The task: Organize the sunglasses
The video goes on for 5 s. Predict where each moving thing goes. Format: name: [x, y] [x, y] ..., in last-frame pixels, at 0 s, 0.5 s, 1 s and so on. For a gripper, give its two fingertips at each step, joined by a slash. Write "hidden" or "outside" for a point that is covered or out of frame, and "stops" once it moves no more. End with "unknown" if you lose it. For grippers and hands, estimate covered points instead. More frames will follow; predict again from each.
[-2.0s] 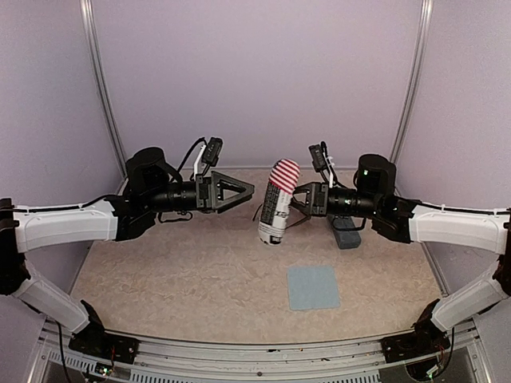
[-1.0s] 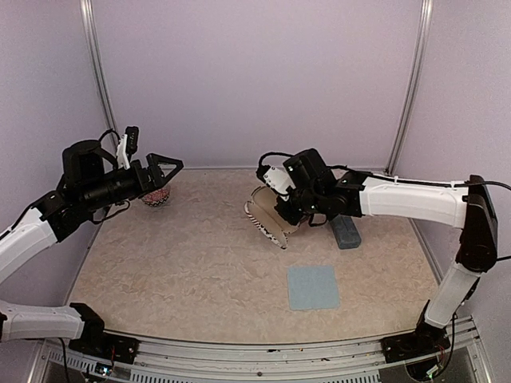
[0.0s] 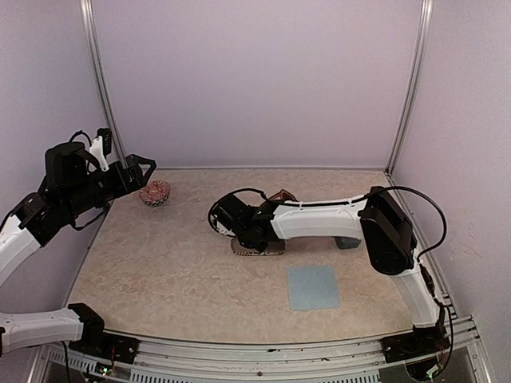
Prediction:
robot's left gripper: [129, 175]/[154, 164] [130, 180]/[155, 169] [131, 180]/[156, 170] [132, 180]/[157, 169] [137, 180]/[162, 170] [137, 181]/[162, 170] [138, 181]/[163, 171] [142, 182]/[167, 172] [142, 182]/[167, 172] [147, 183]/[172, 175] [148, 187]/[174, 181]
robot's right gripper: [255, 223]/[255, 220] [254, 233]/[255, 220] [253, 240]/[256, 223] [256, 226]/[264, 214] [264, 251]/[264, 251] [272, 253]/[272, 253] [278, 253]/[279, 251] [304, 255]/[310, 249] [326, 268]/[334, 264] [335, 276]/[344, 275] [330, 283]/[339, 283]

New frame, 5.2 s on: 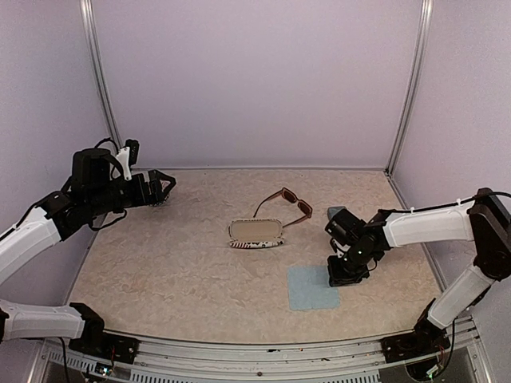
light blue cleaning cloth: [313, 288] [313, 288] [313, 288] [309, 288] [306, 288] [303, 289] stops
robot's right gripper: [330, 283]/[339, 283] [329, 283]/[334, 283] [330, 282]/[330, 282] [315, 271]/[316, 271] [303, 279]/[303, 279] [293, 284]/[295, 283] [284, 283]/[289, 283] [300, 291]/[310, 288] [297, 306]/[305, 300] [298, 299]/[306, 293] [298, 297]/[303, 293]

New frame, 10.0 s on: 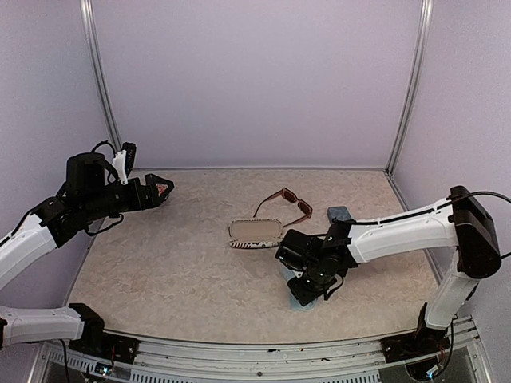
light blue cleaning cloth: [299, 288] [298, 288] [298, 288] [298, 287] [298, 287] [302, 289] [309, 292] [315, 295] stops
robot's left gripper: [148, 189]/[172, 185] [147, 189]/[171, 184] [148, 190]/[172, 186] [150, 192]/[173, 187] [150, 192]/[174, 187] [154, 196]/[178, 191] [209, 202]/[233, 202] [284, 232]/[303, 240] [307, 255]/[318, 264] [308, 271]/[317, 279] [315, 280]/[320, 286]
robot's right gripper: [302, 296]/[302, 295] [290, 300]/[291, 300] [292, 296]/[301, 291] [305, 304]/[316, 301] [302, 300]/[311, 298] [310, 302]/[310, 302] [329, 301]/[329, 301] [335, 304]/[336, 304] stops

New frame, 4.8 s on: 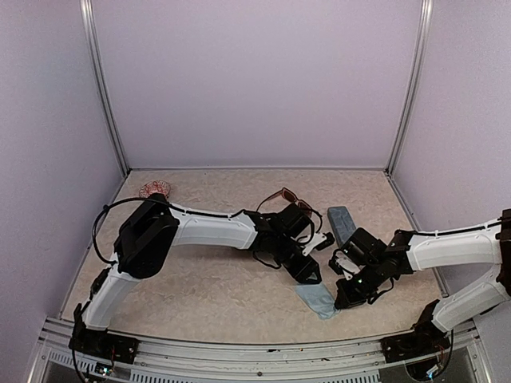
light blue cleaning cloth: [316, 296] [315, 298] [311, 298] [295, 272] [280, 246] [265, 231] [262, 233] [260, 233] stops
robot's left gripper: [312, 275]/[320, 283] [315, 286]/[315, 286] [299, 284]/[299, 284] [284, 257]/[284, 257] [268, 231]/[268, 231] [250, 219]/[250, 219] [246, 225]/[246, 225] [243, 227]/[244, 226] [242, 228]/[242, 228] stops
robot's right gripper: [337, 305]/[337, 305] [337, 305]/[338, 304] [336, 299]/[336, 299] [318, 275]/[318, 275] [304, 239]/[304, 239] [288, 224]/[288, 224] [283, 223]/[283, 223] [281, 227]/[281, 227] [278, 223]/[278, 223] stops

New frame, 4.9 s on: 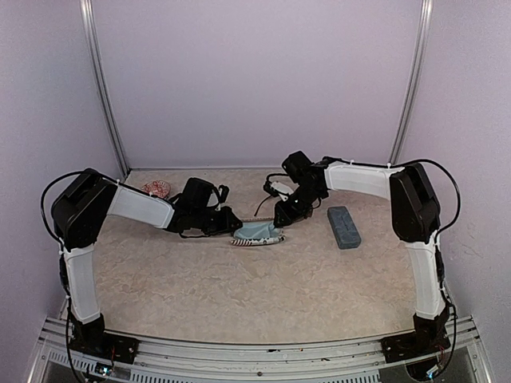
brown sunglasses: [285, 207] [285, 207] [285, 207] [285, 207] [285, 207] [285, 207] [286, 206] [286, 206] [287, 203] [289, 201] [295, 187]
robot's left gripper: [239, 226]/[242, 225] [238, 227]/[245, 225] [235, 224]/[246, 222] [235, 218]/[247, 216] [250, 228]/[262, 227] [250, 229]/[262, 228] [229, 196]/[247, 192] [182, 173]/[207, 163] [170, 179]/[194, 167] [171, 180]/[195, 169] [186, 181]/[208, 170]
robot's right gripper: [277, 225]/[282, 222] [271, 216]/[276, 214] [254, 224]/[254, 224] [261, 233]/[261, 233] [265, 232]/[266, 232] [267, 212]/[273, 211] [298, 182]/[311, 179] [301, 196]/[311, 194] [303, 201]/[308, 200] [307, 201]/[308, 201] [316, 183]/[317, 183]

